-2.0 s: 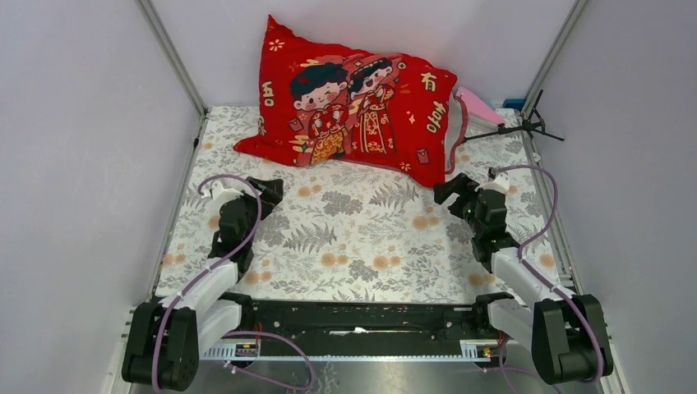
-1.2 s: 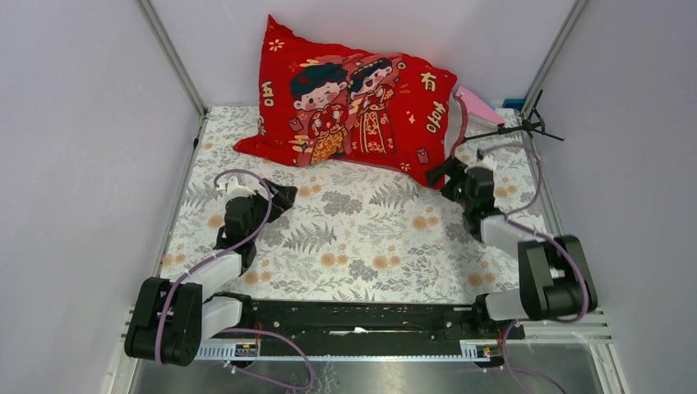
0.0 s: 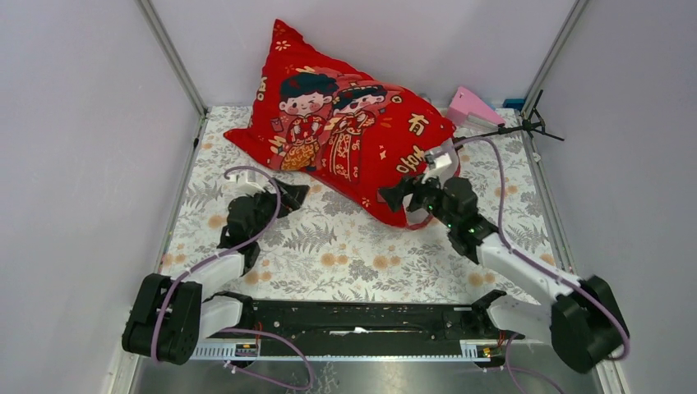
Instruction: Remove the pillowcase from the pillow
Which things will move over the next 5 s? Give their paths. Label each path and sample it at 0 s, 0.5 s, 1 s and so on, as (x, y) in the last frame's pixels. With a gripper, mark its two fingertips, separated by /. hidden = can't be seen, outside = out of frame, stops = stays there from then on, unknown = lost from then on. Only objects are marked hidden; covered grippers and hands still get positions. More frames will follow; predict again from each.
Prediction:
robot's left gripper: (292, 193)/(308, 186) (346, 189)/(365, 195) (344, 193)/(365, 200) (339, 189)/(360, 196) (353, 196)/(375, 207) (367, 208)/(385, 217) (366, 202)/(385, 214) (368, 203)/(388, 216) (381, 211)/(381, 211) (385, 223)/(385, 224) (349, 212)/(350, 212)
robot's right gripper: (380, 190)/(402, 182) (419, 194)/(447, 198) (393, 206)/(402, 205) (367, 220)/(376, 211) (412, 194)/(441, 196) (399, 202)/(423, 204) (384, 204)/(384, 204) (378, 209)/(397, 204) (400, 196)/(427, 197) (392, 199)/(419, 199) (398, 200)/(399, 200)

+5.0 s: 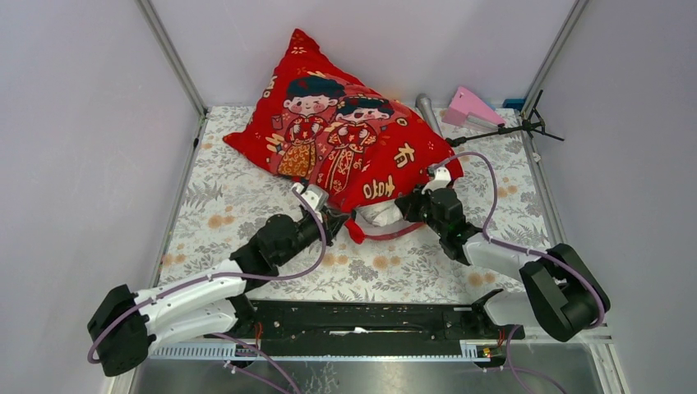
red printed pillowcase: (339, 134) (343, 150) (351, 158) (354, 160) (349, 161) (348, 159) (343, 159) (338, 159) (331, 158) stops
white pillow: (341, 139) (347, 156) (356, 166) (359, 170) (353, 172) (352, 172) (346, 172) (340, 171) (331, 169) stops
robot's left gripper: (348, 213)/(349, 213) (330, 217)/(331, 217) (309, 206)/(309, 206) (307, 211)/(315, 210) (331, 205)/(353, 210) (340, 189)/(364, 197) (311, 191)/(340, 189) (315, 213)/(339, 208) (312, 235)/(330, 228) (311, 252)/(330, 241) (331, 248)/(344, 239)
robot's right gripper: (398, 200)/(398, 200) (409, 212)/(409, 212) (422, 215)/(422, 215) (424, 211)/(424, 211) (411, 220)/(411, 220) (411, 226)/(411, 226) (394, 238)/(394, 238) (387, 245)/(387, 245) (347, 237)/(355, 234) (372, 236)/(392, 225) (391, 238)/(416, 231)

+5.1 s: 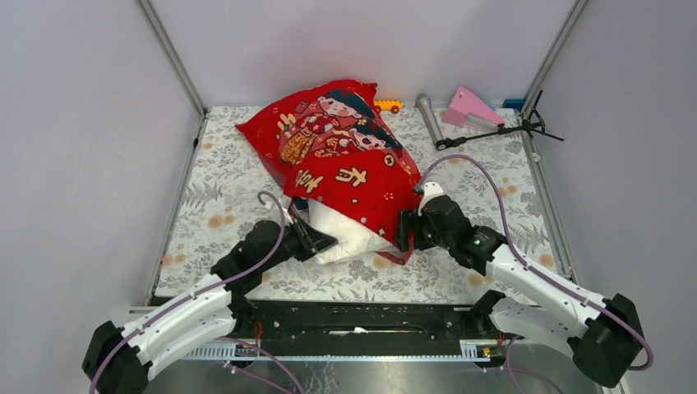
red printed pillowcase: (332, 156) (334, 156) (334, 157) (334, 157) (327, 159) (319, 162) (311, 166) (302, 173) (299, 176) (307, 184) (310, 193)
white pillow: (331, 168) (332, 168) (333, 169) (333, 169) (328, 173) (323, 178) (319, 184) (314, 190) (315, 194) (325, 201) (329, 210)
robot's left gripper: (334, 240)/(336, 239) (326, 240)/(327, 239) (326, 240)/(327, 240) (324, 242)/(325, 242) (310, 239)/(311, 239) (312, 244)/(313, 244) (309, 241)/(310, 241) (315, 244)/(316, 244) (327, 244)/(328, 244) (362, 247)/(363, 247) (338, 203)/(366, 211)
robot's right gripper: (394, 238)/(416, 232) (394, 237)/(411, 234) (393, 243)/(411, 247) (397, 239)/(397, 239) (427, 220)/(427, 220) (424, 220)/(424, 220) (424, 204)/(424, 204) (425, 190)/(425, 190) (427, 174)/(429, 175) (425, 166)/(445, 176) (429, 178)/(451, 191)

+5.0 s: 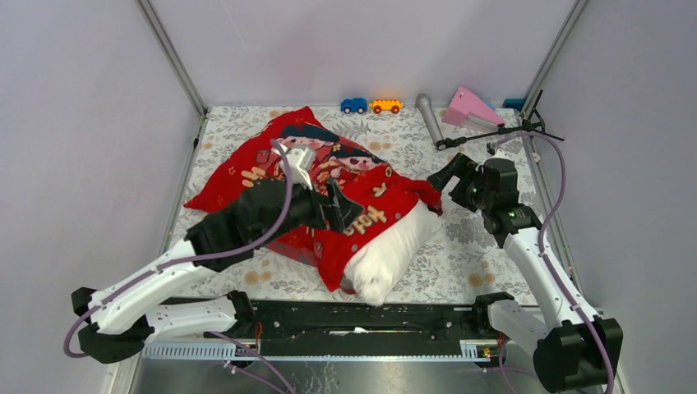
white pillow: (329, 210) (329, 212) (329, 212) (329, 215) (339, 216) (351, 216) stops
robot's left gripper: (334, 201)/(363, 208) (341, 197)/(372, 212) (349, 189)/(375, 200) (350, 192)/(351, 192) (320, 178)/(320, 178) (306, 174)/(306, 174) (298, 172)/(298, 172) (291, 175)/(313, 169) (322, 188)/(333, 187) (297, 184)/(298, 183) (287, 189)/(306, 182)
robot's right gripper: (429, 178)/(451, 192) (417, 200)/(439, 211) (411, 232)/(431, 244) (396, 241)/(407, 247) (414, 228)/(414, 228) (433, 219)/(433, 219) (434, 219)/(434, 219) (430, 222)/(430, 222) (426, 224)/(426, 224) (425, 220)/(425, 220) (423, 220)/(423, 220)

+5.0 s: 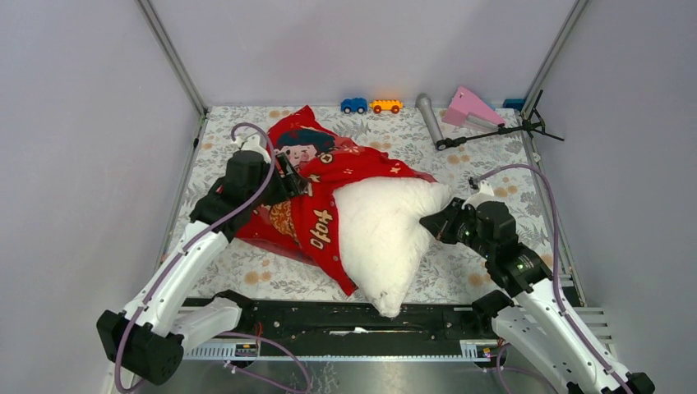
red printed pillowcase: (300, 194) (289, 187) (281, 181) (275, 178) (265, 175) (265, 176) (280, 182) (288, 190) (288, 199) (274, 191) (283, 193)
white pillow: (348, 217) (338, 211) (329, 204) (322, 198) (311, 192) (316, 194) (320, 196) (328, 196) (337, 195) (331, 184) (337, 199)
robot's left gripper: (289, 189)/(308, 183) (352, 209)/(385, 220) (366, 228)/(400, 243) (360, 227)/(361, 227) (336, 201)/(337, 202) (343, 201)/(344, 202) (326, 188)/(327, 189) (334, 196)/(335, 197) (360, 191)/(361, 191) (356, 161)/(357, 161) (348, 167)/(377, 171)
robot's right gripper: (422, 220)/(422, 220) (409, 215)/(409, 215) (399, 210)/(399, 210) (397, 200)/(413, 205) (397, 211)/(416, 206) (383, 203)/(394, 197) (382, 198)/(392, 198) (380, 199)/(394, 202) (398, 186)/(423, 192) (406, 194)/(431, 202) (401, 194)/(422, 203)

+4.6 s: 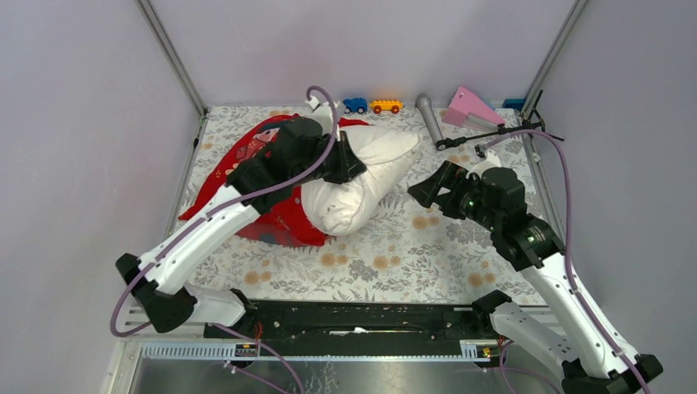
red printed pillowcase: (269, 186) (288, 195) (295, 198) (292, 195) (289, 195) (293, 196) (291, 194) (290, 194) (290, 188) (292, 184) (296, 181)
white pillow: (328, 181) (340, 206) (344, 216) (356, 213) (365, 212) (366, 211) (366, 212) (366, 212) (364, 208) stops
robot's left gripper: (363, 165)/(364, 166) (333, 168)/(364, 171) (310, 186)/(340, 187) (301, 190)/(301, 189) (274, 189)/(274, 189) (284, 207)/(312, 200) (305, 252)/(332, 247) (326, 250)/(354, 247) (322, 242)/(327, 241) (285, 226)/(287, 225) (280, 223)/(281, 221)
robot's right gripper: (409, 189)/(432, 197) (399, 198)/(421, 207) (398, 225)/(423, 233) (415, 216)/(415, 216) (444, 203)/(444, 203) (437, 201)/(437, 201) (424, 192)/(453, 199) (415, 230)/(441, 235) (419, 241)/(425, 242) (446, 204)/(446, 204) (448, 202)/(449, 203)

